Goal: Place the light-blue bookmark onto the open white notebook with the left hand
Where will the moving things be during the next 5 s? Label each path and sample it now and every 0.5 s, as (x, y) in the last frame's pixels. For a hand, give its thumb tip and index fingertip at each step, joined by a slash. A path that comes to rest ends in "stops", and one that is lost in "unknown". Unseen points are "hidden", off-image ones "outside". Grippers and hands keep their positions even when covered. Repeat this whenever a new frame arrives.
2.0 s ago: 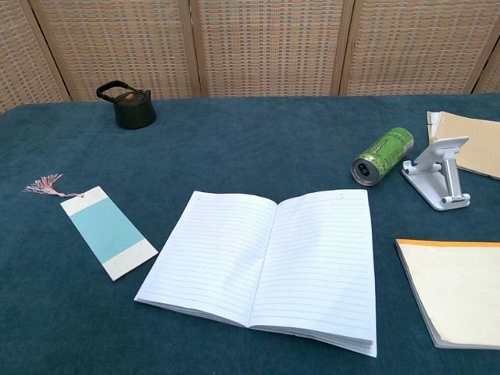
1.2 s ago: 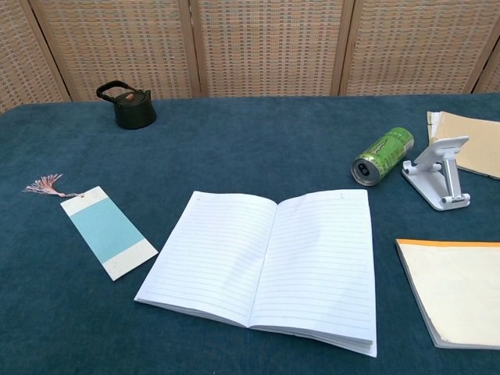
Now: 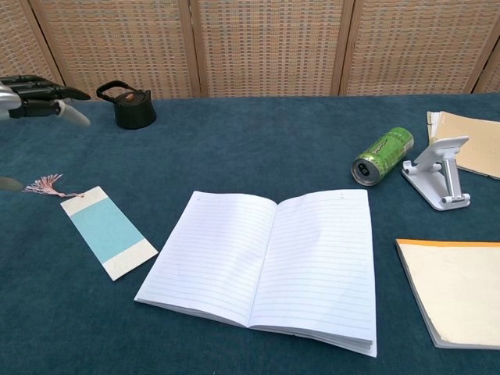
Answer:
light-blue bookmark with pink tassel: (108, 231) (108, 231) (108, 231) (108, 231) (108, 231) (108, 231) (107, 232) (106, 233) (104, 233) (106, 226) (129, 205)
silver and black robot hand: (22, 187)/(88, 123) (42, 220)/(95, 181) (61, 230)/(116, 195) (75, 241)/(130, 206) (79, 244)/(133, 209) (81, 246)/(135, 214) (83, 248)/(134, 219) (83, 249)/(131, 221) (82, 249)/(130, 222) (84, 242)/(131, 216) (106, 218)/(154, 194)

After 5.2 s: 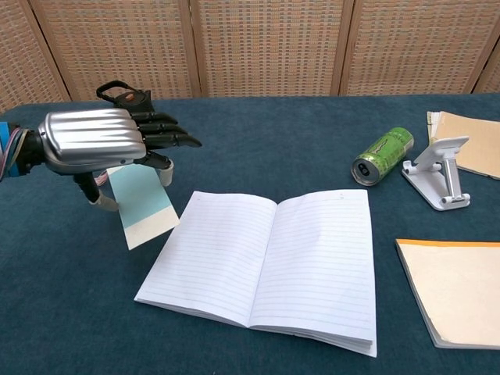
light-blue bookmark with pink tassel: (141, 196) (183, 194) (200, 218) (207, 239) (218, 247) (224, 249) (231, 251) (237, 254) stops
silver and black robot hand: (117, 208)/(165, 184) (159, 197)/(209, 181) (178, 215)/(229, 209) (187, 231)/(238, 233) (198, 236)/(249, 243) (205, 237)/(256, 245) (210, 239)/(268, 247) (211, 234)/(290, 234) (205, 212)/(289, 209) (195, 201)/(253, 218) (195, 205)/(240, 228)

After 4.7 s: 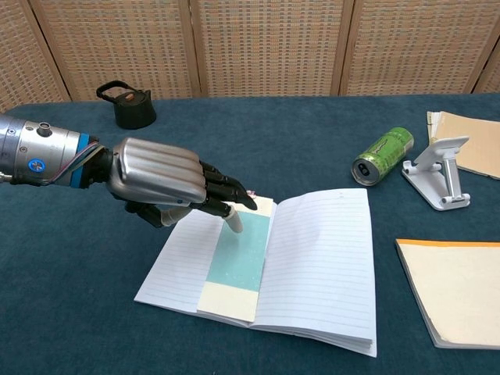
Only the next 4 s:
silver and black robot hand: (190, 208)/(239, 230) (198, 204)/(241, 226) (204, 210)/(245, 232) (209, 210)/(250, 231) (210, 213)/(250, 234) (212, 205)/(256, 223) (209, 169)/(265, 167) (147, 174)/(202, 107) outside

